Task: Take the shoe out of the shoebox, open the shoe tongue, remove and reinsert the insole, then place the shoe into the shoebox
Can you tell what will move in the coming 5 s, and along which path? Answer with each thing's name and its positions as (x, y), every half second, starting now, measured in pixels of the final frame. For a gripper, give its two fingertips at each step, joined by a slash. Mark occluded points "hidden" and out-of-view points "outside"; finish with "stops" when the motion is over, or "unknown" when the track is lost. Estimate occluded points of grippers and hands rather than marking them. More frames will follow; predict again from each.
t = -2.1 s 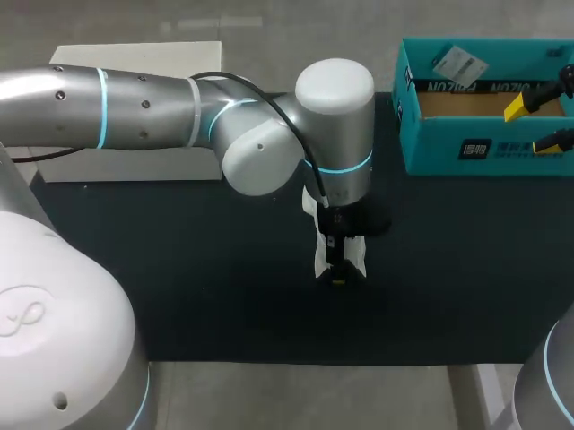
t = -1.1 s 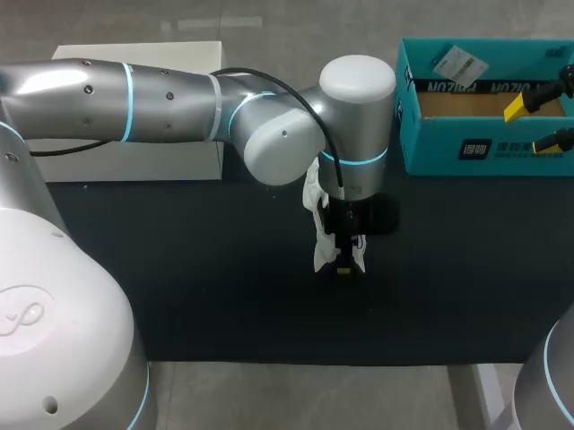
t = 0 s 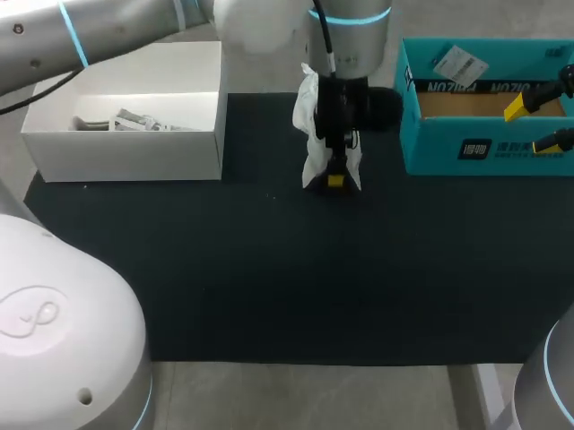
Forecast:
white sneaker with navy logo: (329, 132) (327, 103) (326, 98) (326, 98) (326, 98) (297, 81) (268, 65) (229, 50) (184, 39) (166, 34) (152, 27)
robot's left gripper: (336, 179)/(336, 185) (331, 140)/(331, 146) (331, 141)/(330, 146) (331, 141)/(331, 146) (331, 141)/(331, 146) (326, 128)/(326, 133) (273, 100)/(273, 104) (224, 82)/(222, 86) (160, 63)/(157, 66) (147, 56)/(144, 59) (141, 50)/(138, 53)

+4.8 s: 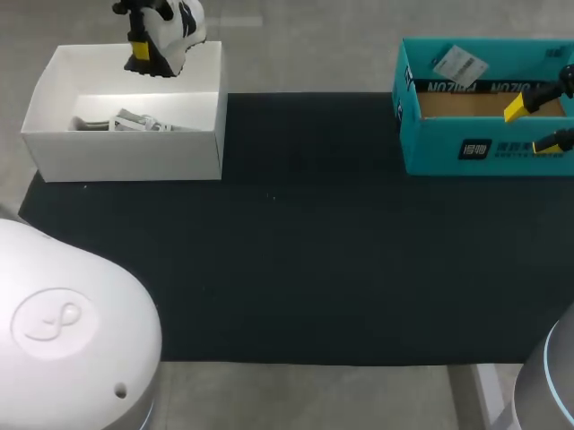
white sneaker with navy logo: (167, 33) (130, 18) (102, 11) (86, 10) (82, 12) (85, 13) (89, 17) (94, 23) (99, 28) (104, 35) (110, 42)
robot's left gripper: (147, 55)/(145, 58) (115, 37)/(113, 40) (82, 29)/(81, 32) (69, 33)/(67, 36) (62, 35)/(59, 38) (60, 33)/(58, 36) (38, 38)/(33, 40) (31, 32)/(24, 33) (29, 31)/(22, 30) (40, 27)/(34, 26) (43, 29)/(37, 27)

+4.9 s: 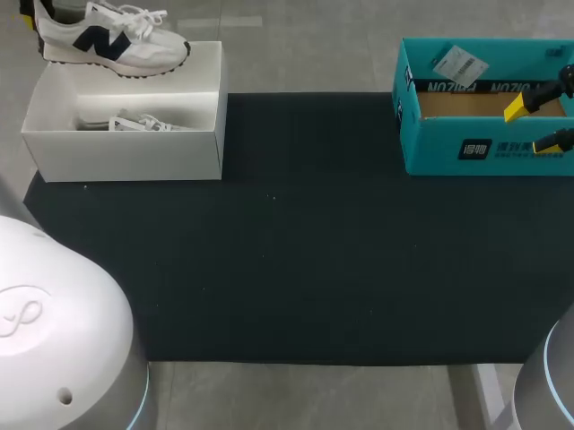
white sneaker with navy logo: (109, 39) (114, 52) (120, 64) (126, 79) (132, 96) (135, 104) stops
robot's left gripper: (42, 29)/(36, 27) (54, 36)/(48, 36) (55, 57)/(49, 56) (66, 80)/(61, 79) (74, 100)/(69, 100) (80, 106)/(71, 106) (94, 82)/(59, 83) (93, 65)/(55, 66) (93, 65)/(54, 66) (101, 86)/(62, 87) (104, 114)/(64, 115)

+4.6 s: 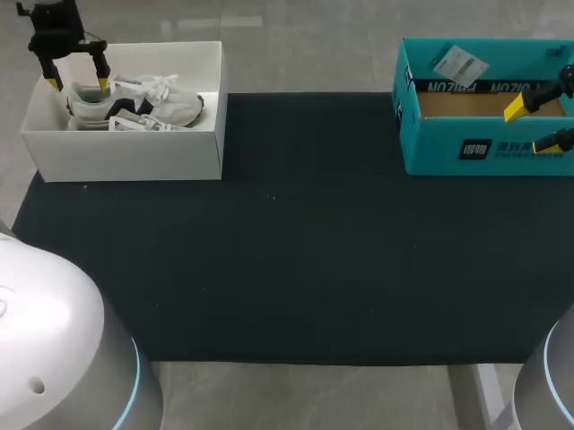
white sneaker with navy logo: (134, 142) (134, 142) (134, 142) (134, 142) (134, 142) (135, 142) (135, 133) (131, 112) (117, 86) (106, 52) (103, 34)
robot's left gripper: (102, 90)/(63, 91) (102, 115)/(62, 117) (86, 113)/(47, 113) (86, 121)/(57, 121) (86, 130)/(59, 130) (87, 139)/(67, 139) (82, 146)/(76, 146) (74, 133)/(70, 132) (60, 103)/(55, 103) (40, 58)/(35, 57) (34, 39)/(28, 38)

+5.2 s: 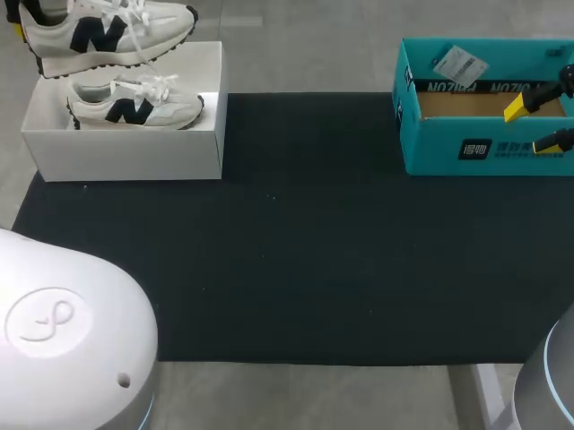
white sneaker with navy logo: (103, 32) (107, 29) (155, 40) (204, 51) (252, 63) (258, 73) (263, 83) (289, 101) (319, 121) (350, 141) (360, 162)
robot's left gripper: (33, 39)/(28, 38) (37, 38)/(31, 37) (82, 29)/(76, 28) (130, 45)/(124, 43) (170, 69)/(164, 67) (177, 78)/(172, 76) (178, 78)/(172, 77) (209, 84)/(203, 82) (245, 103)/(238, 101) (265, 128)/(259, 126) (271, 155)/(265, 153)

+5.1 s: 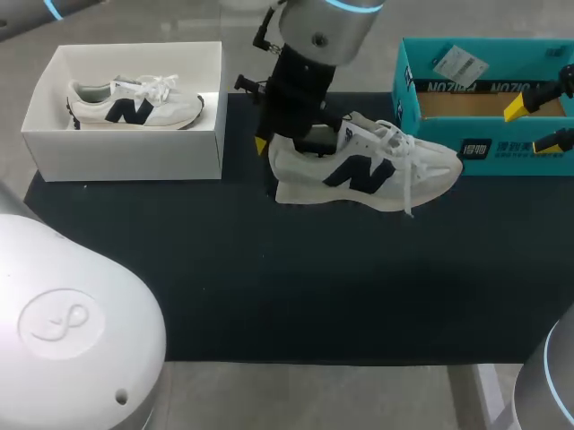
white sneaker with navy logo: (361, 166) (364, 164) (349, 202) (344, 235) (349, 247) stops
robot's left gripper: (270, 154)/(264, 152) (274, 153)/(268, 150) (264, 184)/(259, 182) (266, 228)/(261, 226) (278, 240)/(273, 239) (285, 253)/(271, 249) (312, 232)/(265, 225) (291, 197)/(243, 205) (287, 189)/(243, 208) (280, 181)/(240, 207) (264, 186)/(239, 222)

